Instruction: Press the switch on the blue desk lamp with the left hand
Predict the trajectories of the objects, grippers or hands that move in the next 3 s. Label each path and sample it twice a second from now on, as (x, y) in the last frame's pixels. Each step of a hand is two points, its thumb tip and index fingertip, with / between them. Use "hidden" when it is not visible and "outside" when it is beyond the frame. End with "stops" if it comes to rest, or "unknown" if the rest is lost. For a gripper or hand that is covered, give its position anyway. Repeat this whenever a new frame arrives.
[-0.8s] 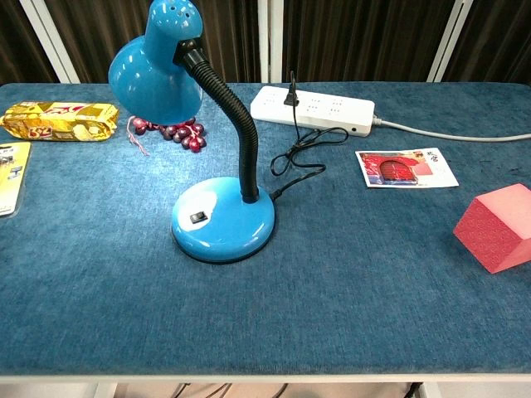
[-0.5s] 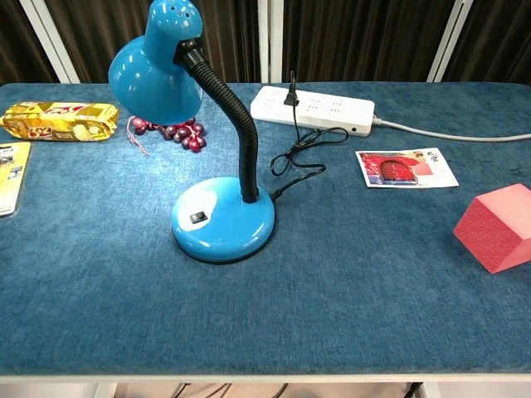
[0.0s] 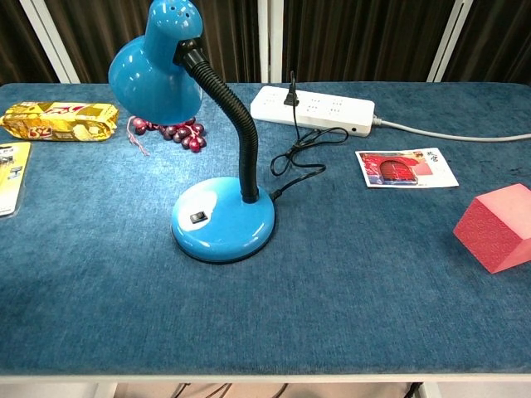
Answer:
five-fingered robot hand: outside (110, 269)/(179, 204) (123, 269)/(189, 206) (136, 269)/(197, 211) (139, 269)/(197, 213) (143, 273)/(202, 216) (122, 242)/(179, 178)

